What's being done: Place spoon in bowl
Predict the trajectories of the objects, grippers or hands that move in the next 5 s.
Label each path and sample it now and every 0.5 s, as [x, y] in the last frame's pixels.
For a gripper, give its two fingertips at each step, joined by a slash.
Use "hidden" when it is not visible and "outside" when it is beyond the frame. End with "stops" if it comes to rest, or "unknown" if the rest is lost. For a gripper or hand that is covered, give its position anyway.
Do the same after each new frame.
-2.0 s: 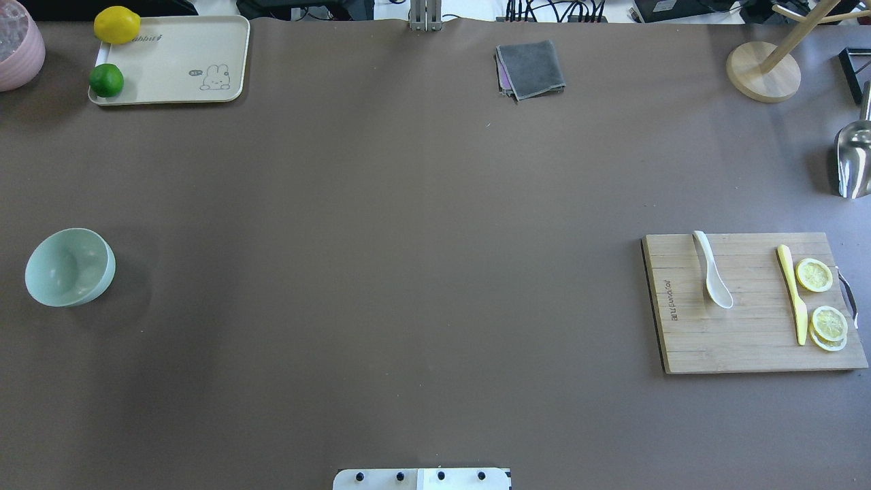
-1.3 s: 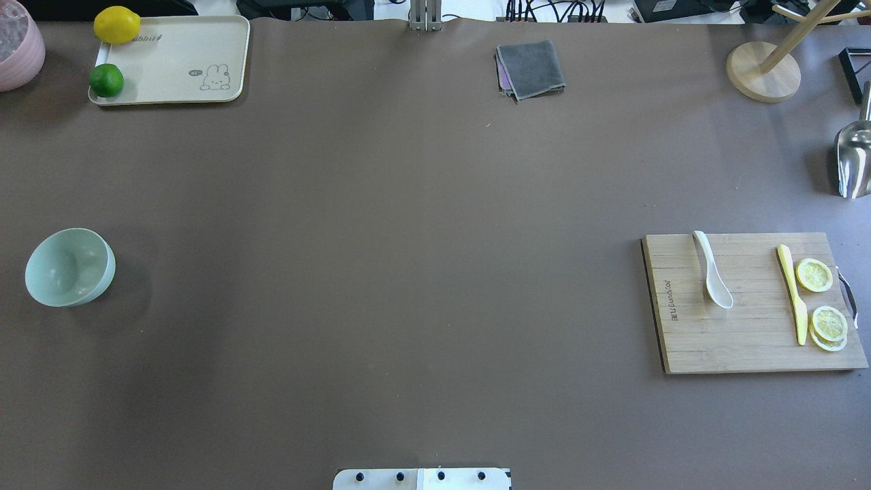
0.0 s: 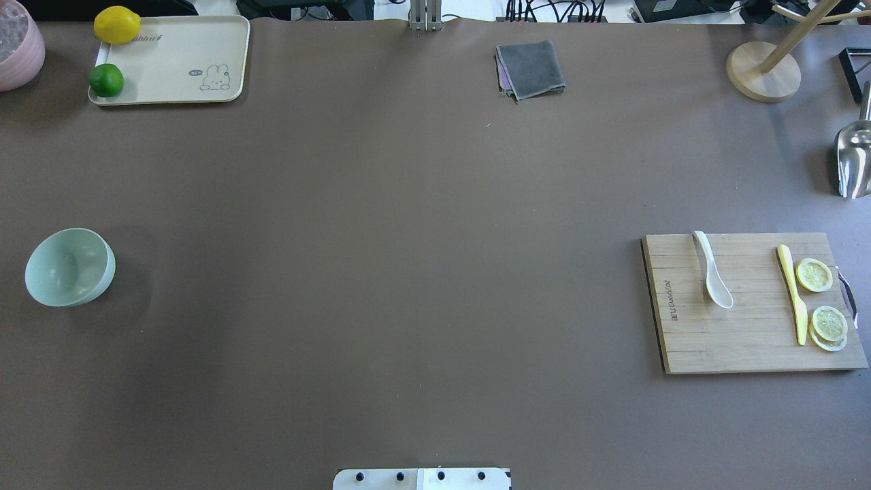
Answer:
light green bowl: [69, 267] [69, 267] [69, 267] [69, 267] [69, 267] [69, 267] [74, 267] [100, 259] [183, 239] [320, 251] [395, 263]
robot's left gripper: outside outside outside outside/[38, 225] [21, 244]/[64, 255] [26, 250]/[64, 260] [45, 259]/[51, 261] [56, 254]/[58, 255] [146, 237]/[149, 237] [289, 253]/[292, 253] [363, 269]/[366, 269]
robot's right gripper: outside outside outside [862, 189]/outside [849, 192]/outside [843, 192]/outside [840, 192]/outside [831, 194]/outside [759, 213]/[809, 213] [707, 249]/[756, 248] [701, 264]/[743, 263]

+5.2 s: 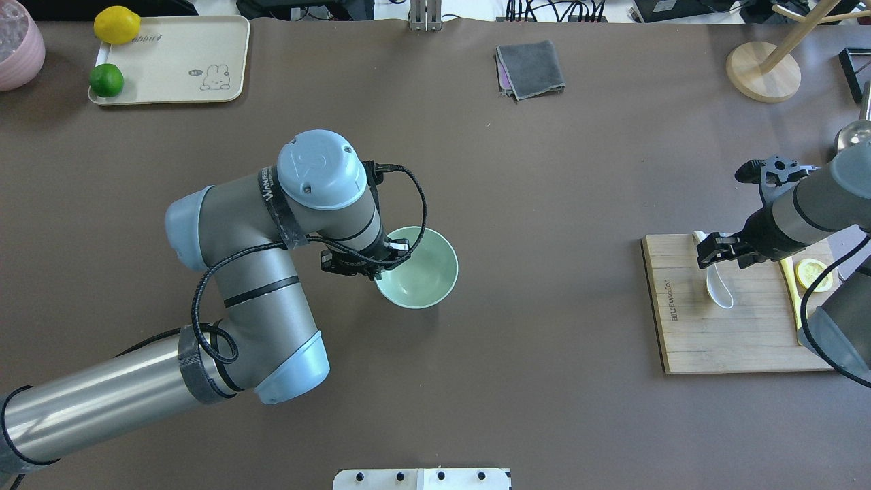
light green bowl: [415, 267] [426, 275] [431, 283] [433, 288] stops
white ceramic spoon: [714, 274] [714, 274] [714, 274] [714, 274] [711, 273] [701, 271] [642, 267] [542, 272] [442, 285] [431, 283] [431, 282]
robot's left gripper: [374, 274]/[377, 274] [387, 282]/[389, 282] [391, 290]/[393, 290] [393, 295]/[395, 294] [393, 295]/[395, 295] [393, 295]/[397, 294] [353, 286]/[395, 282] [270, 263]/[327, 265] [225, 248]/[281, 253] [222, 245]/[278, 250] [172, 224]/[227, 234]
robot's right gripper: [699, 264]/[738, 263] [694, 261]/[728, 262] [694, 261]/[724, 262] [694, 264]/[720, 264] [690, 265]/[714, 265] [692, 264]/[702, 264] [652, 251]/[661, 251] [514, 267]/[524, 269] [438, 270]/[448, 273] [440, 255]/[470, 264] [549, 230]/[599, 239]

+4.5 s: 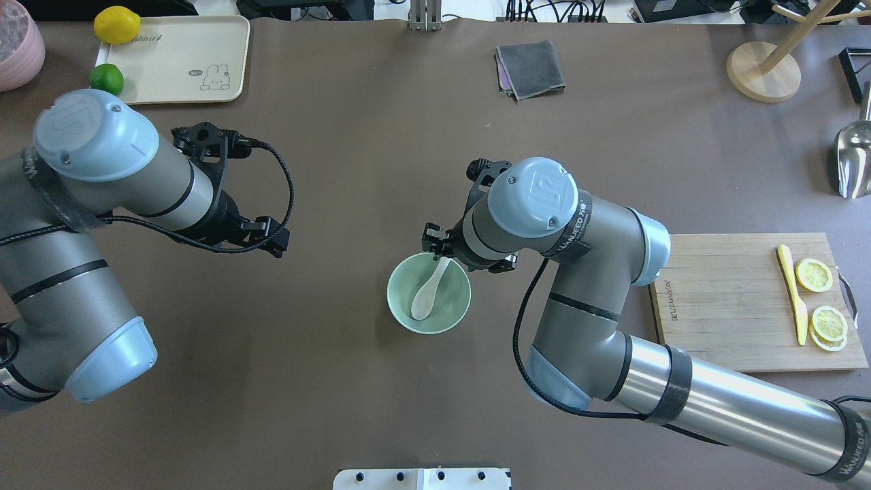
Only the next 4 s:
robot's left gripper: [222, 245]/[278, 250] [174, 225]/[229, 234] [48, 195]/[103, 211] outside outside outside outside outside outside
robot's right gripper: [439, 256]/[469, 265] [546, 231]/[596, 239] [738, 213]/[788, 214] outside outside outside outside outside outside

